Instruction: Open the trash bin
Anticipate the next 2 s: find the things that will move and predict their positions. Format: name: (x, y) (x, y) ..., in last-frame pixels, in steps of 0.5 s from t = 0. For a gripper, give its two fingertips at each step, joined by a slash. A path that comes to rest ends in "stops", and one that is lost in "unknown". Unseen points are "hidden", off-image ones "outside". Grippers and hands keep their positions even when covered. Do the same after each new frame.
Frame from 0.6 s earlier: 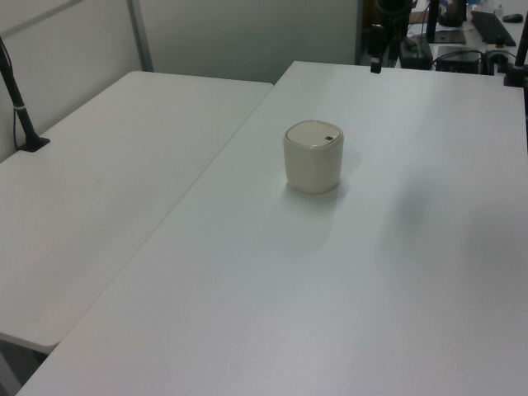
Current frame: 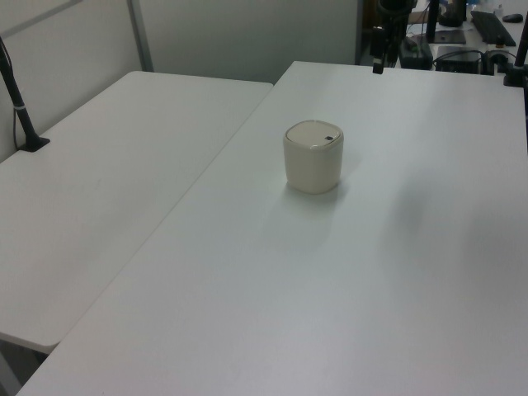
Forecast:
gripper: (390, 62)/(377, 73) (375, 74)/(374, 74) (339, 107)/(339, 107) (323, 131)/(323, 131) (320, 129)/(320, 129)

